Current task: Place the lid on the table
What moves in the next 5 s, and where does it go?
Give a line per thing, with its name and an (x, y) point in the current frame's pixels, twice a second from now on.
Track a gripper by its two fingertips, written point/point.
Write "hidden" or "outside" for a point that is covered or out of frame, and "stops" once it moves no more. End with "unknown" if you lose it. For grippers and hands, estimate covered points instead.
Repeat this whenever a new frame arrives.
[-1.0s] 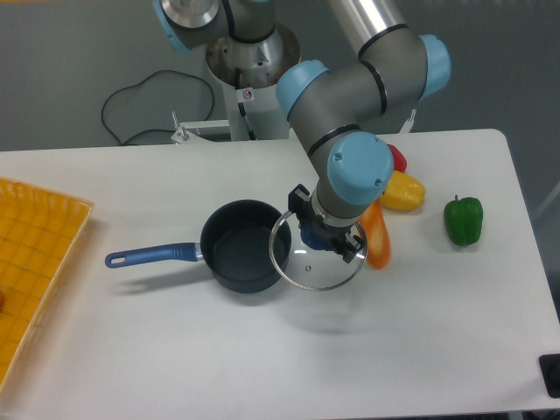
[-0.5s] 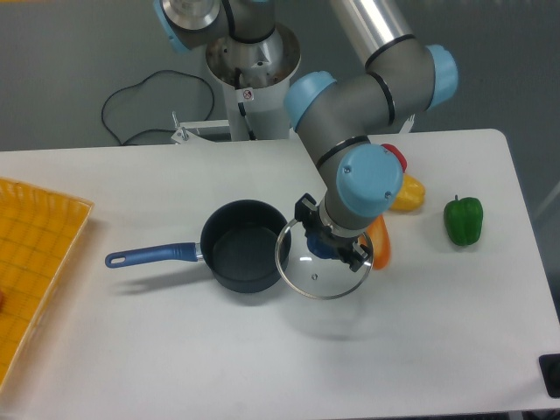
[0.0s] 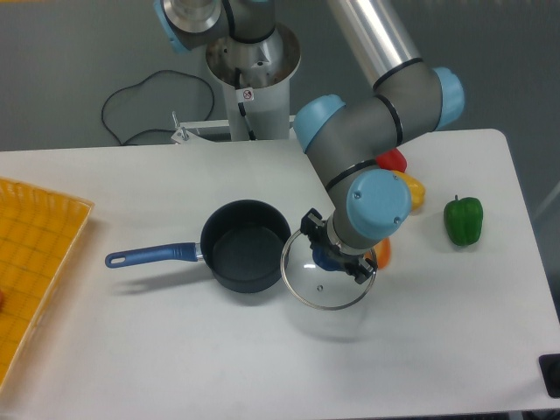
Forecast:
glass lid with blue knob: (328, 268) (333, 283) (336, 298) (334, 305) (327, 311) (319, 316) (316, 316) stops
gripper: (336, 265)/(316, 247) (341, 281)/(321, 263) (346, 296)/(325, 279) (343, 303)/(323, 286) (335, 314)/(315, 296) (328, 314)/(309, 297) (323, 315)/(304, 298) (321, 316)/(303, 298) (321, 316)/(301, 297) (325, 323)/(297, 297) (331, 325)/(297, 292)

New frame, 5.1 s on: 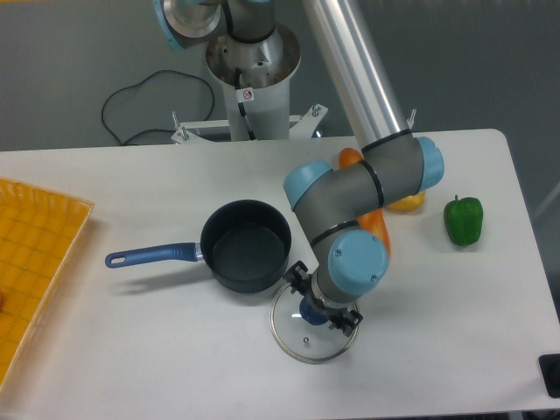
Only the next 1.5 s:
gripper: (332, 324)/(297, 291) (337, 309)/(299, 276) (364, 282)/(323, 252) (413, 256)/(371, 226)

